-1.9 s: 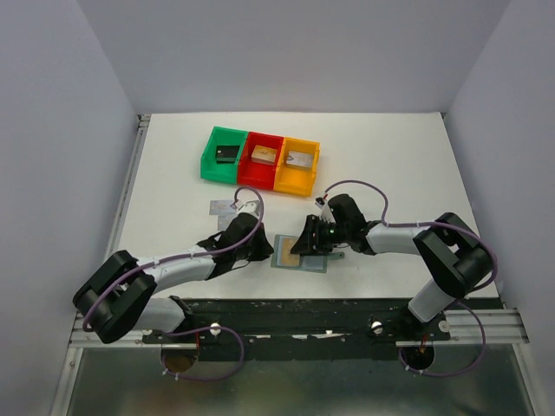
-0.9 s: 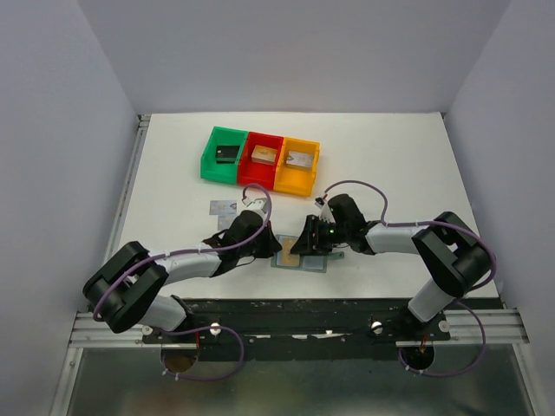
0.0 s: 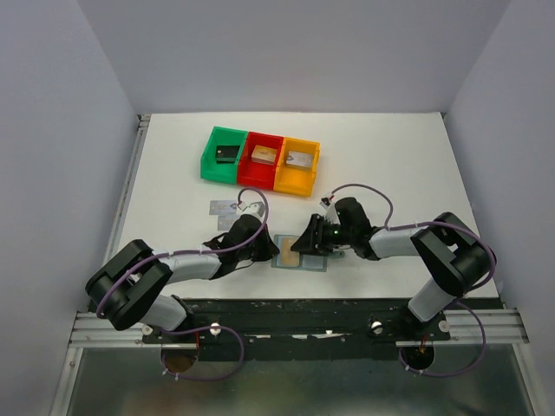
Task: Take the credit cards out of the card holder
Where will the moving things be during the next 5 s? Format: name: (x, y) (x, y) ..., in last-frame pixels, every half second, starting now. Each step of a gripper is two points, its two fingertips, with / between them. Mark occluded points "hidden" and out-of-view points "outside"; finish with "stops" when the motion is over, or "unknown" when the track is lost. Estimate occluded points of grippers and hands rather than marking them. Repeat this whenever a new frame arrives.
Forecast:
gold credit card: (290, 251) (290, 250) (291, 250) (292, 251) (294, 251) (297, 251) (301, 250) (307, 248) (318, 245) (322, 248) (313, 268)
robot's left gripper: (278, 250)/(278, 250) (278, 250)/(278, 250) (280, 250)/(280, 250) (280, 250)/(280, 250) (279, 251)/(279, 251) (280, 251)/(280, 251) (280, 251)/(280, 251) (280, 251)/(280, 251) (280, 251)/(280, 251) (270, 234)/(286, 235) (285, 234)/(290, 248)
robot's right gripper: (292, 248)/(299, 251) (290, 247)/(295, 250) (287, 249)/(291, 252) (286, 250)/(290, 253) (289, 252)/(293, 254) (292, 250)/(297, 253) (297, 250)/(301, 252) (303, 249)/(305, 250) (320, 249)/(320, 249) (329, 238)/(329, 238) (314, 274)/(314, 274)

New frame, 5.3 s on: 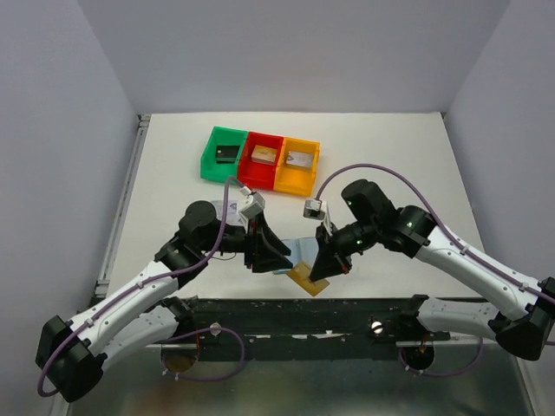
gold credit card: (308, 279) (307, 281) (303, 274) (290, 244) (284, 230) (283, 230) (294, 221) (327, 212) (337, 201) (331, 194) (330, 197)
robot's left gripper: (292, 252)/(293, 264) (296, 265)/(295, 271) (297, 272)/(297, 272) (274, 237)/(274, 237) (271, 227)/(271, 227) (269, 228)/(269, 228) (269, 226)/(269, 229) (246, 213)/(255, 219) (248, 223)/(258, 225) (250, 226)/(259, 227) (251, 228)/(261, 228)
robot's right gripper: (311, 278)/(311, 278) (310, 280)/(310, 280) (308, 278)/(308, 278) (328, 237)/(337, 225) (307, 238)/(313, 230) (299, 233)/(301, 229) (302, 229)/(302, 229) (347, 204)/(347, 204) (343, 201)/(343, 201) (340, 191)/(340, 191) (342, 194)/(343, 195)

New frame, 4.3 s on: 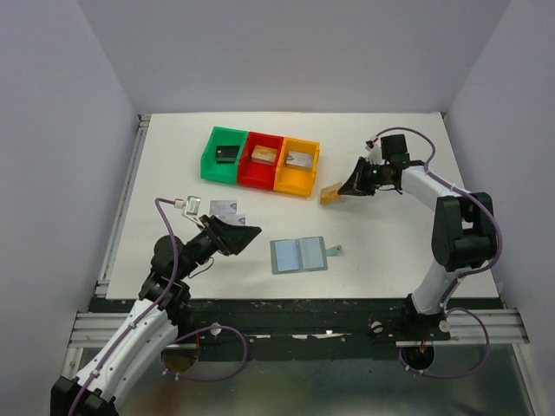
robot's left gripper: (250, 225)/(259, 227) (251, 228)/(260, 229) (252, 228)/(262, 228) (246, 230)/(261, 227) (247, 239)/(263, 231) (254, 235)/(267, 231) (269, 246)/(282, 246) (286, 245)/(299, 247) (300, 248)/(313, 250) (301, 250)/(315, 253) (303, 251)/(315, 254)
robot's right gripper: (340, 193)/(340, 193) (341, 193)/(341, 193) (341, 193)/(347, 196) (329, 199)/(344, 200) (332, 249)/(349, 250) (330, 249)/(340, 249) (330, 248)/(330, 248) (324, 245)/(324, 245) stops

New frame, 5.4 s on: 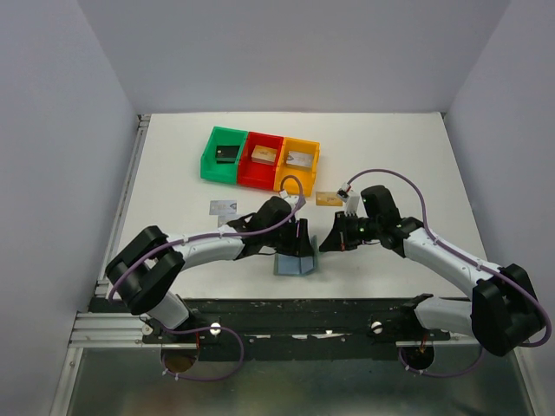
robot's left gripper: (301, 250)/(313, 252) (291, 246)/(303, 248) (291, 250)/(303, 252) (291, 249)/(306, 253) (304, 246)/(319, 253) (292, 246)/(310, 253) (297, 249)/(315, 255) (300, 248)/(318, 255) (300, 250)/(317, 257) (292, 249)/(309, 255) (258, 242)/(276, 245)

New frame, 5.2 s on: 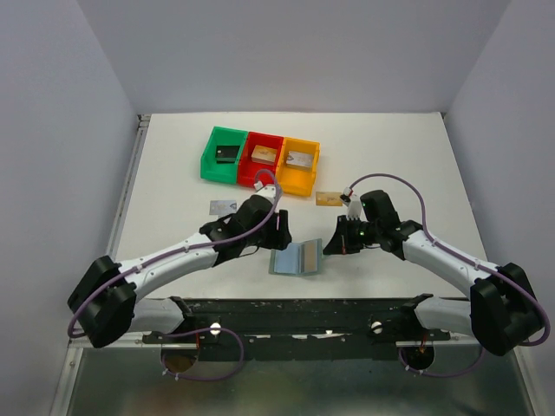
gold credit card: (310, 257) (310, 257) (310, 257) (310, 258) (309, 258) (305, 254) hidden hidden hidden hidden (288, 253)
robot's left gripper: (275, 236)/(291, 239) (302, 249)/(319, 256) (303, 251)/(319, 258) (304, 254)/(319, 261) (303, 253)/(317, 259) (295, 252)/(310, 258) (289, 251)/(305, 256) (283, 250)/(300, 255) (282, 249)/(300, 255) (277, 253)/(295, 258) (276, 253)/(294, 258)
robot's right gripper: (325, 251)/(325, 251) (325, 252)/(325, 252) (325, 252)/(325, 252) (325, 252)/(325, 252) (325, 252)/(325, 252) (325, 252)/(325, 252) (324, 252)/(324, 252) (325, 252)/(325, 252) (325, 253)/(325, 253) (325, 253)/(325, 253) (327, 249)/(336, 248)

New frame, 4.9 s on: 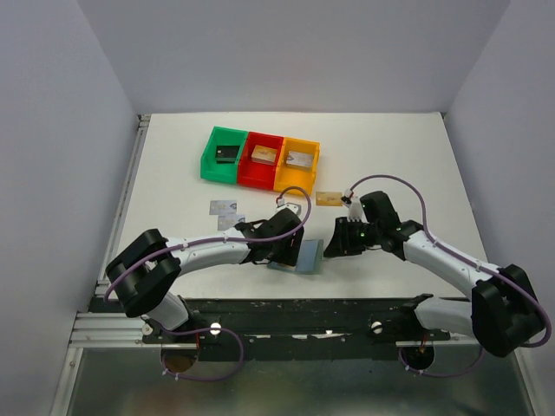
robot's left gripper: (277, 253)/(295, 258) (273, 247)/(290, 251) (274, 247)/(275, 247) (278, 245)/(279, 245) (278, 249)/(279, 249) stops
robot's right gripper: (325, 253)/(331, 252) (321, 233)/(324, 232) (294, 251)/(299, 251) (294, 259)/(299, 260) (294, 259)/(299, 260) (294, 257)/(299, 259) (293, 256)/(298, 257) (292, 255)/(297, 257) (291, 256)/(295, 257) (288, 255)/(292, 256) (287, 255)/(290, 257)

